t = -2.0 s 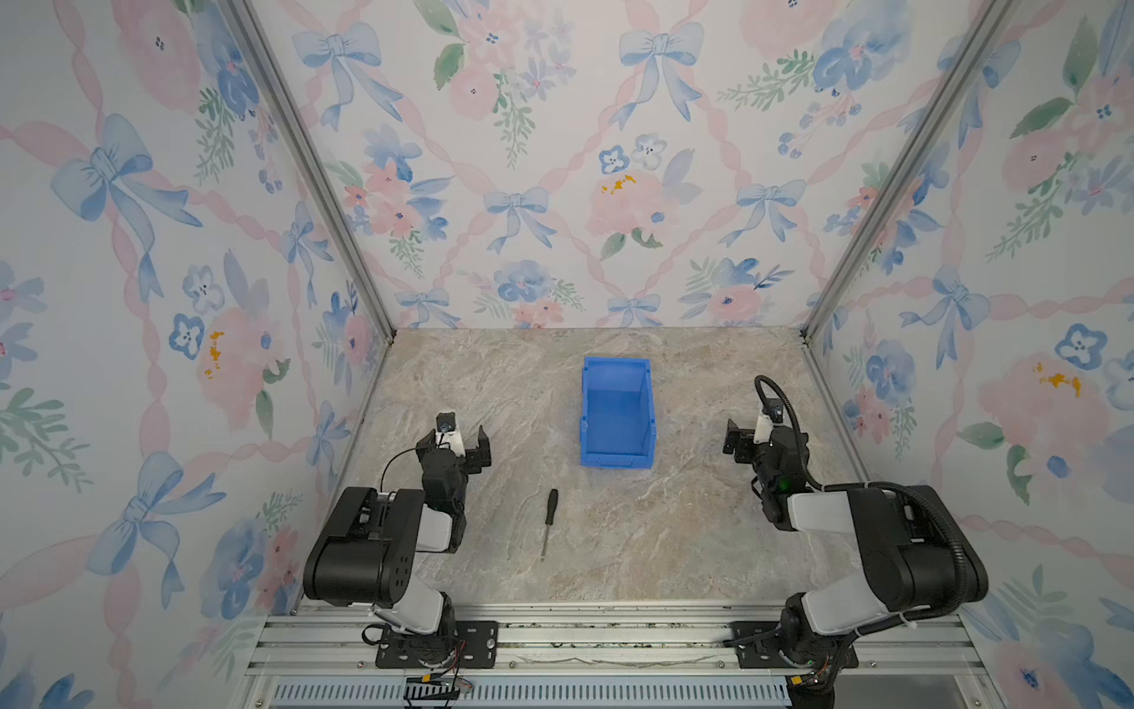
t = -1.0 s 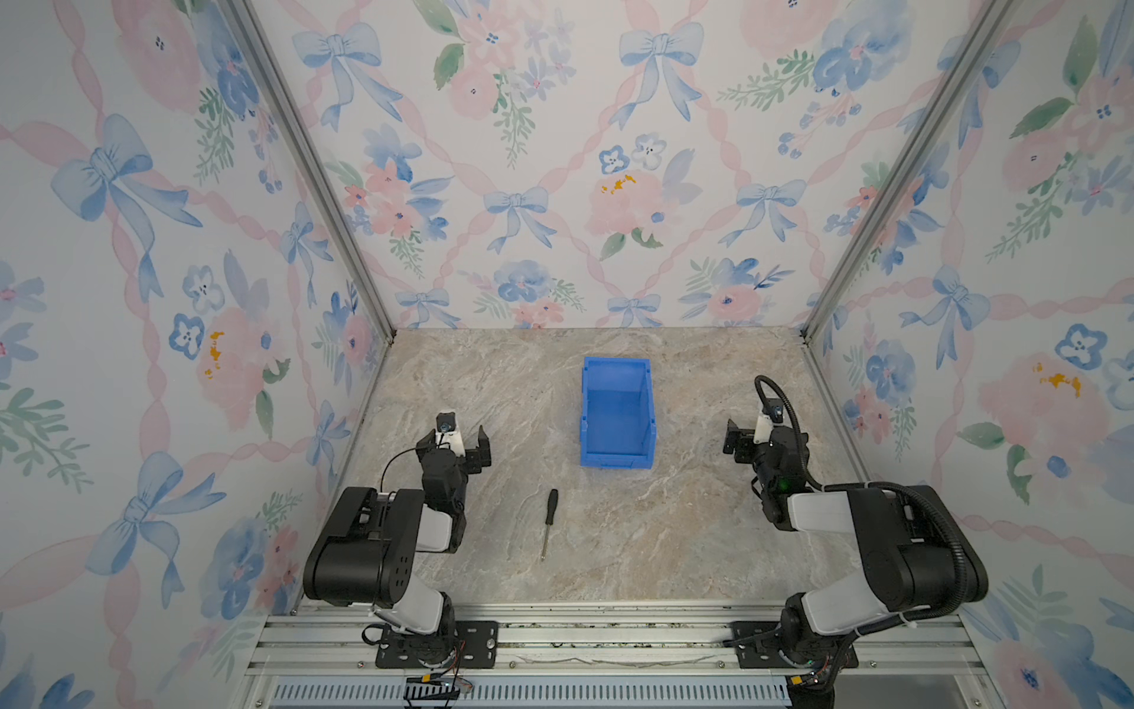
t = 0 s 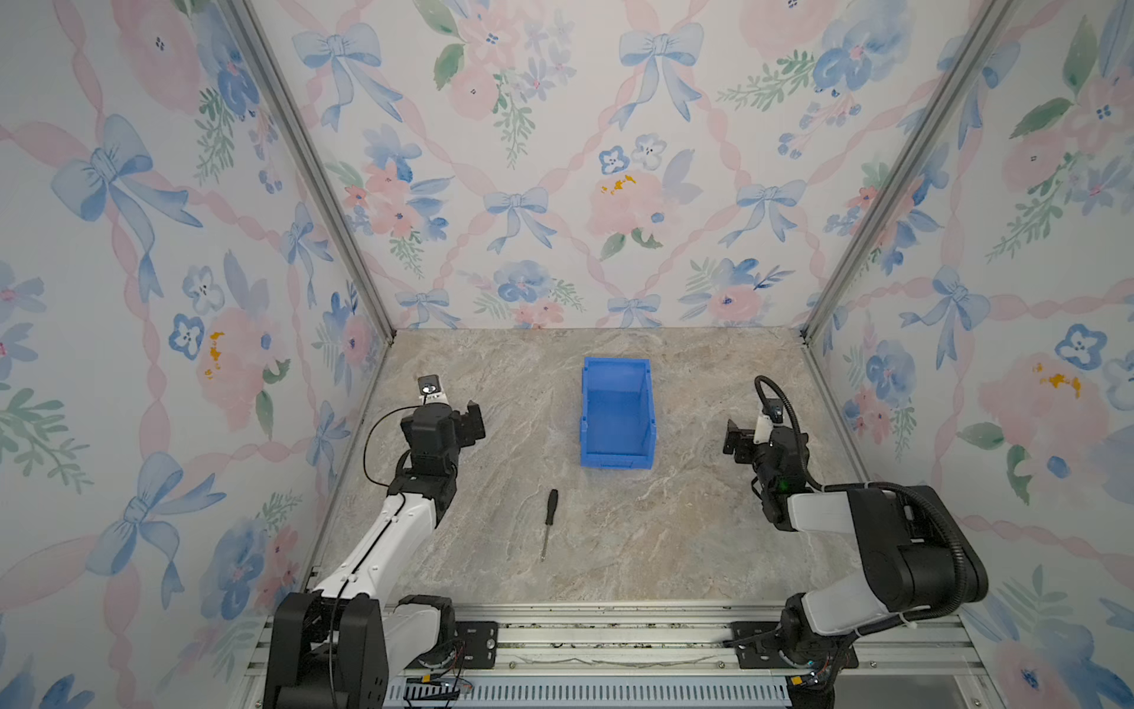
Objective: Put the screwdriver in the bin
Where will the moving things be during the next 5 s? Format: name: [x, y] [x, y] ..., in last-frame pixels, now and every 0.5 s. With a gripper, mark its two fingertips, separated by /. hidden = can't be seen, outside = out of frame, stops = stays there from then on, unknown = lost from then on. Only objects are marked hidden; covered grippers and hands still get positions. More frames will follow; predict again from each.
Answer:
black-handled screwdriver: [549, 519] [549, 519] [549, 519] [549, 519] [550, 519] [551, 517] [575, 466] [611, 410] [618, 414] [615, 421] [613, 427]
robot's left gripper: [424, 413]/[470, 404] [478, 447]/[524, 440] [516, 470]/[560, 468] [528, 486]/[567, 488] [538, 500]/[562, 503] [549, 501]/[555, 501] [576, 442]/[581, 442] [611, 387]/[616, 387] [615, 395]/[621, 395] [612, 407]/[617, 407] [611, 413]/[616, 413]
robot's right gripper: [730, 421]/[774, 424] [730, 421]/[774, 424] [720, 407]/[766, 404] [669, 457]/[707, 432] [655, 495]/[683, 462] [653, 501]/[680, 467] [656, 496]/[685, 463] [659, 489]/[692, 459] [666, 483]/[701, 457] [668, 481]/[705, 455] [672, 478]/[710, 453]

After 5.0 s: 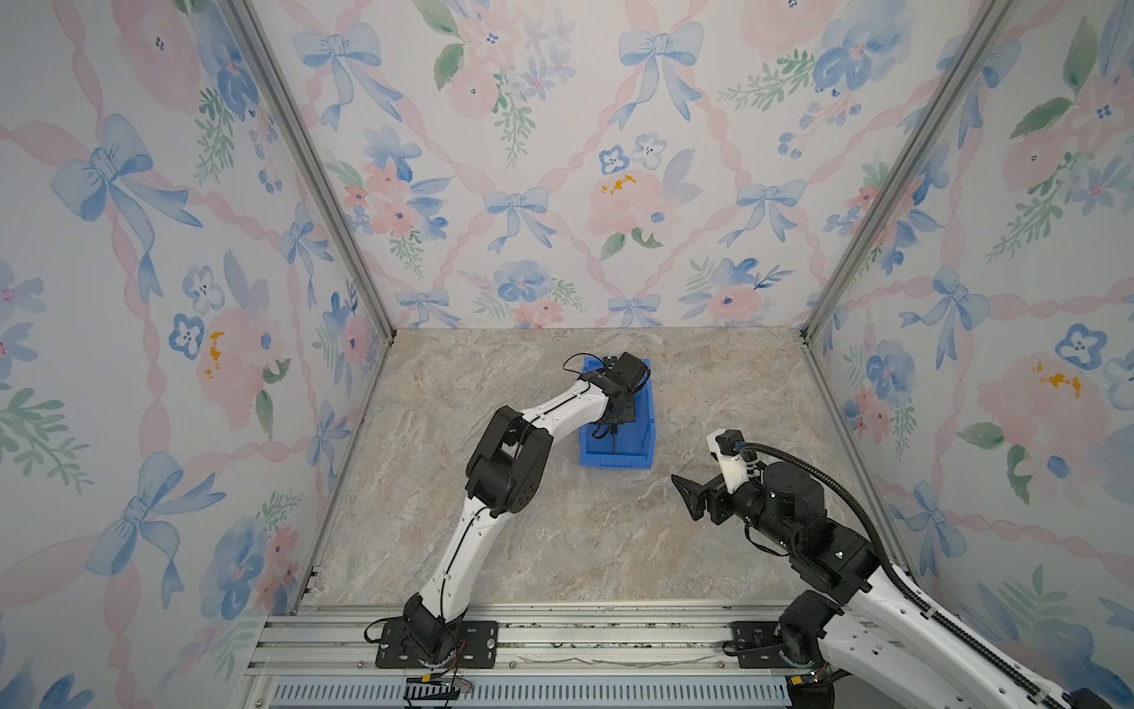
robot's left gripper: [611, 413]/[616, 413] [611, 414]/[617, 413] [609, 411]/[621, 411] [616, 393]/[633, 393] [593, 399]/[613, 399] [521, 425]/[557, 428] [441, 444]/[490, 438] [423, 452]/[472, 442] [418, 460]/[467, 452] stops
robot's right gripper: [672, 478]/[710, 453] [675, 477]/[714, 453] [682, 473]/[722, 449] [687, 471]/[728, 448] [686, 467]/[728, 448] [698, 447]/[744, 437] [740, 443]/[789, 448] [743, 444]/[790, 449] [741, 450]/[787, 452] [747, 467]/[794, 471] [752, 457]/[798, 462]

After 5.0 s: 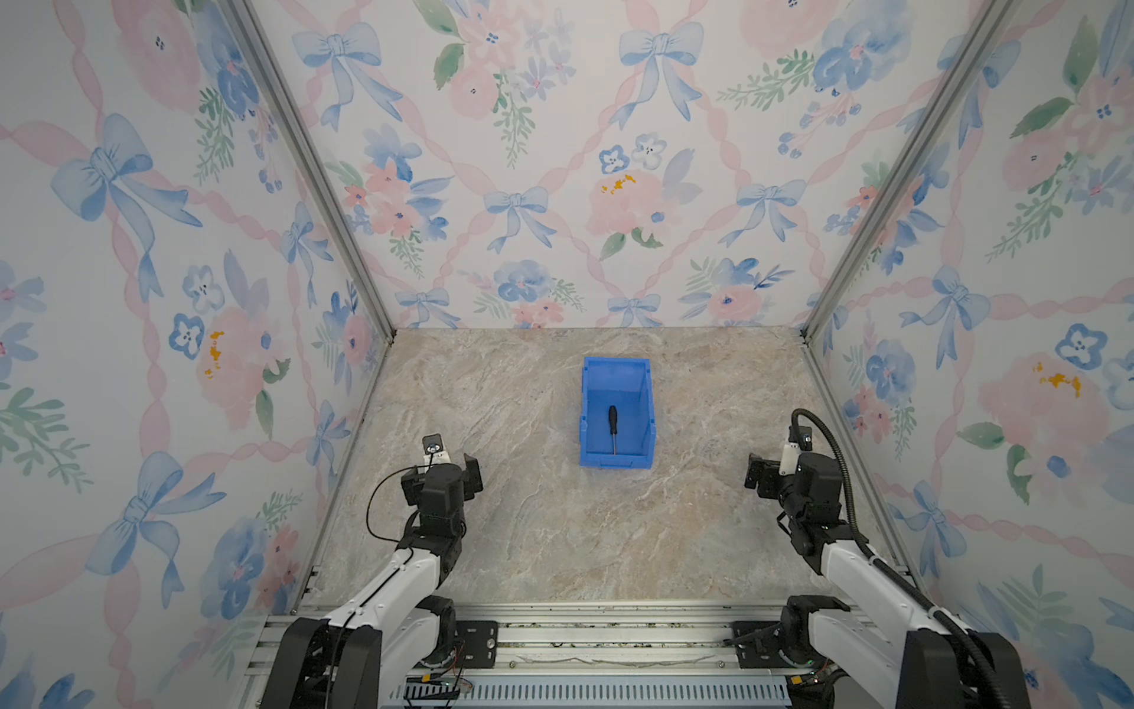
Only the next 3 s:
robot's left gripper: [418, 468]/[464, 457] [421, 452]/[466, 443] [428, 436]/[473, 430] [435, 432]/[479, 428] stops
robot's right gripper: [751, 456]/[798, 462] [749, 444]/[793, 451] [745, 430]/[787, 435] [741, 423]/[782, 428] [731, 422]/[771, 424] stops

